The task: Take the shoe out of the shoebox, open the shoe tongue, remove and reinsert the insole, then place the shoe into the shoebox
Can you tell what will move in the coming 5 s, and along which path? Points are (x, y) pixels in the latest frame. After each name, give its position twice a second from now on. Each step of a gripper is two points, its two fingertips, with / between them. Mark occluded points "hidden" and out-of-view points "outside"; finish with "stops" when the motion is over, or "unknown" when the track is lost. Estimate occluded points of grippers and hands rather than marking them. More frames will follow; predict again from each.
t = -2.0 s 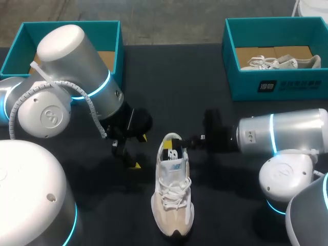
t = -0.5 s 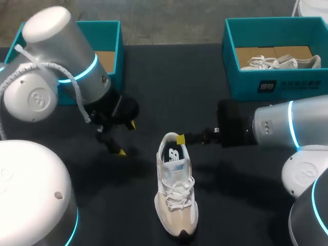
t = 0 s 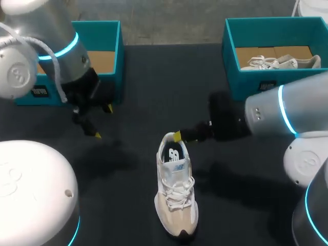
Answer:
robot's left gripper: (108, 113)/(98, 137) (86, 97)/(70, 119) (82, 94)/(65, 116) (78, 90)/(59, 111) (71, 83)/(51, 104) stops
robot's right gripper: (175, 138)/(185, 139) (168, 136)/(174, 136) (166, 136)/(166, 136) (166, 141)/(166, 141) (163, 144)/(163, 144) (167, 145)/(167, 145) (173, 149)/(173, 149) (180, 154)/(180, 154) (180, 155)/(180, 155) (178, 155)/(178, 155) (184, 158)/(184, 158)

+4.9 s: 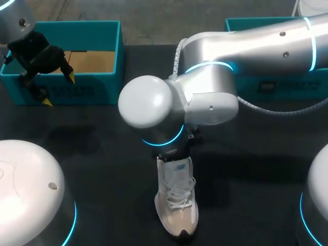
robot's right gripper: (184, 157)/(184, 157) (182, 162)/(182, 162) (183, 159)/(183, 159) (182, 161)/(182, 161) (177, 156)/(177, 156) (172, 153)/(172, 153) (172, 157)/(172, 157) (170, 158)/(170, 158) (169, 160)/(169, 160) (171, 156)/(171, 156) (174, 163)/(174, 163)

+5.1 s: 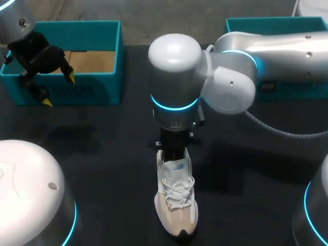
robot's right gripper: (174, 163)/(175, 163) (169, 167)/(180, 166) (162, 168)/(188, 166) (158, 171)/(188, 169) (156, 172)/(186, 170) (155, 171)/(186, 169) (154, 175)/(186, 173) (155, 187)/(188, 185) (169, 186)/(182, 185) (170, 181)/(181, 179) (173, 173)/(183, 172)

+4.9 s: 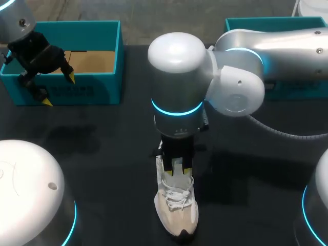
robot's right gripper: (172, 174)/(182, 172) (172, 176)/(181, 175) (170, 177)/(179, 176) (166, 170)/(176, 168) (164, 159)/(184, 148) (163, 157)/(179, 135) (174, 155)/(182, 131) (167, 145)/(167, 119) (164, 143)/(164, 118) (167, 147)/(167, 123) (171, 147)/(170, 124)

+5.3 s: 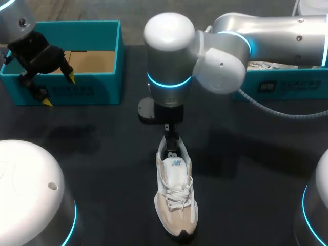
white and beige sneaker: (176, 188) (176, 188) (176, 188) (176, 188) (179, 183) (182, 175) (183, 164) (188, 151) (201, 134) (216, 114) (230, 94)
robot's right gripper: (172, 149)/(171, 125) (171, 147)/(169, 124) (172, 150)/(170, 128) (173, 153)/(172, 132) (173, 149)/(172, 140) (172, 143)/(172, 139) (177, 123)/(177, 120) (179, 122)/(179, 119) (198, 87)/(197, 83) (222, 54)/(221, 50) (224, 53)/(223, 49)

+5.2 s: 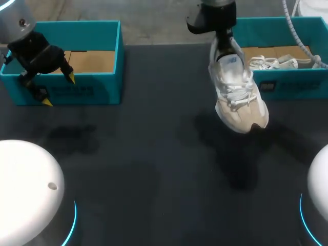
white and beige sneaker: (236, 86) (257, 50) (265, 33) (268, 32) (294, 23) (303, 17) (302, 15) (301, 18) (297, 23) (287, 27) (283, 26)
robot's right gripper: (225, 50)/(224, 46) (241, 18)/(240, 14) (251, 4)/(250, 1) (255, 1)/outside outside outside outside outside (298, 0)/outside (307, 7)/(310, 4) (309, 8)/(312, 6)

